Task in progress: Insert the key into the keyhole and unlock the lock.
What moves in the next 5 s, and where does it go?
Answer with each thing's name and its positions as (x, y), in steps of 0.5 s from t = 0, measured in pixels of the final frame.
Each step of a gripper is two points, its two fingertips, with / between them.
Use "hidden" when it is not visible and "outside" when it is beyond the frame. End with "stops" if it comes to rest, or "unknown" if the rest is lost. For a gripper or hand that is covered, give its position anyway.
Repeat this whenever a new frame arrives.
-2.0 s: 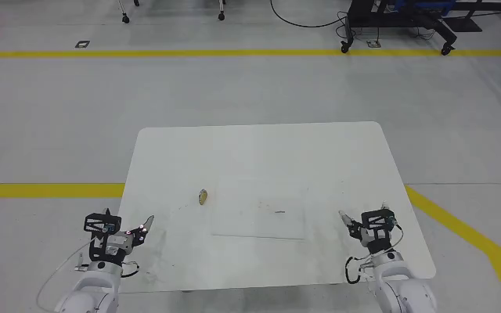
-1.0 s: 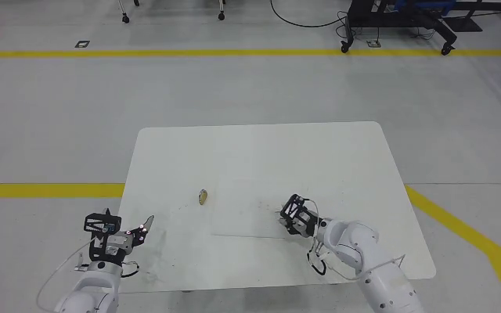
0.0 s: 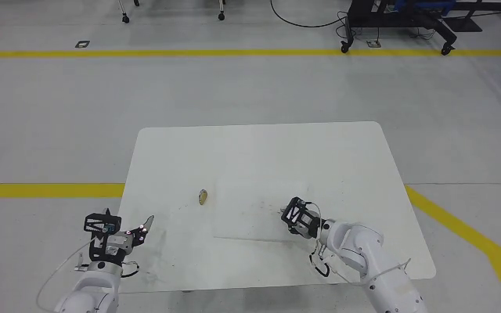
small silver key: (283, 213) (281, 212) (278, 211) (279, 213) (282, 213) (282, 211) (272, 210) (272, 209) (268, 206) stops
robot's left gripper: (105, 211)/(156, 218) (177, 199)/(213, 236) (216, 193)/(246, 227) (229, 192)/(258, 224) (230, 186)/(261, 216) (225, 184)/(254, 208) (253, 201)/(256, 214) (268, 207)/(269, 210) (267, 205)/(267, 205) stops
robot's right gripper: (279, 213)/(280, 213) (276, 213)/(276, 212) (275, 211)/(275, 211) (273, 216)/(274, 215) (284, 211)/(284, 211) (287, 208)/(287, 208) (272, 209)/(272, 208) (271, 206)/(271, 206) (267, 206)/(267, 206) (265, 211)/(267, 205) (264, 213)/(264, 213)

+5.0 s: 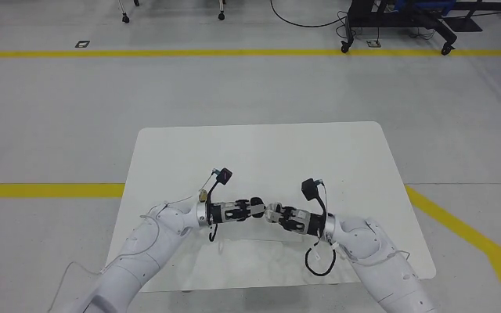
small silver key: (266, 208) (277, 200) (284, 198) (284, 198) (284, 198) (284, 198) (271, 199) (259, 201) (256, 193) (267, 187) (279, 172)
brass padlock: (203, 196) (203, 196) (203, 196) (204, 196) (206, 197) (222, 190) (237, 186) (251, 182) (255, 179) (253, 178) (261, 185)
robot's left gripper: (265, 206)/(265, 206) (248, 190)/(251, 205) (185, 191)/(217, 215) (201, 188)/(215, 195) (206, 191)/(207, 191) (220, 183)/(220, 183) (243, 178)/(243, 178) (251, 174)/(251, 174) (251, 175)/(251, 175) (248, 177)/(248, 177) (255, 181)/(255, 181)
robot's right gripper: (264, 213)/(264, 213) (276, 203)/(276, 203) (284, 200)/(284, 200) (284, 200)/(284, 200) (284, 200)/(284, 200) (284, 200)/(284, 200) (279, 203)/(279, 203) (255, 204)/(256, 204) (253, 198)/(253, 198) (264, 189)/(264, 188) (284, 168)/(284, 168)

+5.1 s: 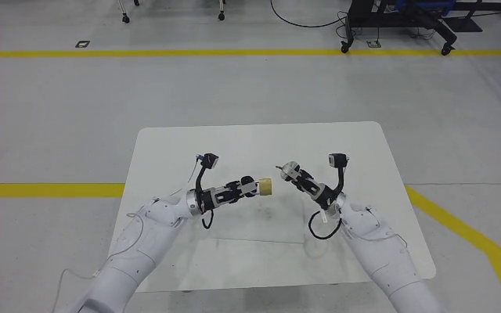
small silver key: (282, 168) (268, 171) (268, 169) (266, 170) (259, 173) (248, 182) (260, 184) (275, 185) (268, 189) (260, 193) (259, 192)
brass padlock: (263, 187) (260, 189) (258, 188) (256, 187) (254, 186) (244, 188) (246, 189) (244, 192) (230, 178) (232, 177) (240, 179)
robot's left gripper: (257, 184)/(257, 184) (254, 187)/(254, 187) (252, 184)/(252, 184) (250, 183)/(250, 183) (252, 183)/(252, 184) (250, 181)/(250, 182) (246, 179)/(246, 179) (246, 183)/(246, 183) (235, 169)/(235, 169) (241, 170)/(241, 170) (241, 167)/(240, 167)
robot's right gripper: (283, 166)/(283, 166) (270, 168)/(269, 168) (266, 171)/(266, 171) (266, 170)/(265, 170) (260, 171)/(259, 171) (250, 180)/(250, 180) (267, 179)/(266, 179) (278, 183)/(277, 183) (271, 187)/(271, 187) (261, 192)/(261, 192) (260, 194)/(260, 194)

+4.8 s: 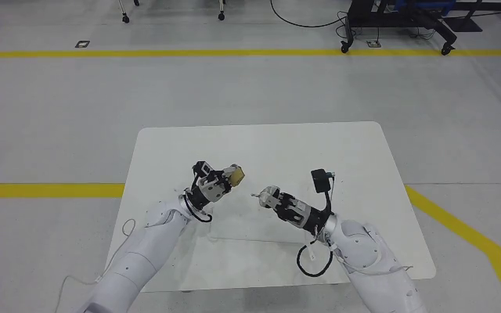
small silver key: (258, 196) (262, 187) (267, 205) (268, 203) (266, 204) (261, 209) stops
brass padlock: (236, 175) (247, 185) (246, 191) (250, 197) (253, 202) stops
robot's left gripper: (241, 167)/(240, 166) (252, 178)/(252, 177) (252, 186)/(252, 186) (252, 186)/(252, 185) (258, 198)/(258, 197) stops
robot's right gripper: (260, 194)/(260, 194) (263, 185)/(263, 185) (268, 207)/(268, 207) (268, 207)/(268, 206) (266, 206)/(266, 205) (261, 210)/(261, 210) stops

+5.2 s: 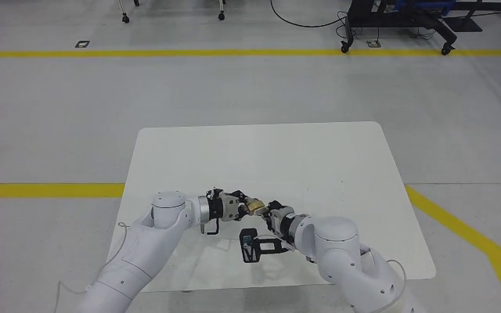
small silver key: (260, 211) (260, 211) (260, 211) (260, 210) (258, 208) (257, 207) stops
brass padlock: (255, 205) (255, 205) (256, 205) (255, 204) (253, 203) (252, 201) (251, 200) (249, 193) stops
robot's left gripper: (260, 202)/(260, 202) (260, 203)/(260, 202) (260, 202)/(260, 202) (259, 201)/(259, 200) (258, 200)/(258, 200) (258, 200)/(258, 199) (257, 198)/(257, 198) (252, 188)/(252, 187) (253, 188)/(253, 187) (255, 192)/(255, 192) (256, 194)/(256, 194)
robot's right gripper: (261, 212)/(261, 211) (260, 211)/(260, 211) (259, 211)/(259, 210) (262, 221)/(259, 197) (266, 213)/(265, 203) (264, 209)/(264, 208) (266, 216)/(265, 197) (252, 226)/(252, 226) (254, 221)/(254, 220) (255, 216)/(255, 216) (256, 214)/(256, 213)

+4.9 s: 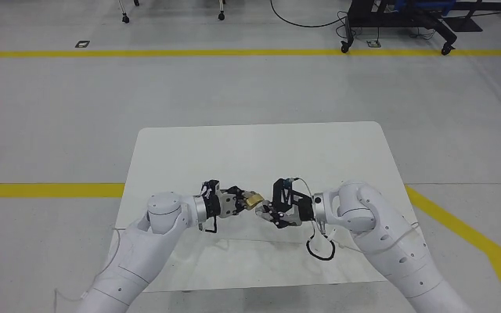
small silver key: (258, 207) (247, 189) stops
brass padlock: (253, 200) (241, 182) stops
robot's left gripper: (257, 195)/(257, 195) (241, 176)/(242, 175) stops
robot's right gripper: (255, 215)/(255, 215) (258, 220)/(261, 195) (258, 219)/(272, 169) (255, 198)/(261, 179) (249, 196)/(253, 184) (249, 193)/(250, 191) (248, 191)/(249, 188) (250, 191)/(250, 190) (245, 207)/(260, 175) (245, 206)/(256, 180) (250, 192)/(250, 192)

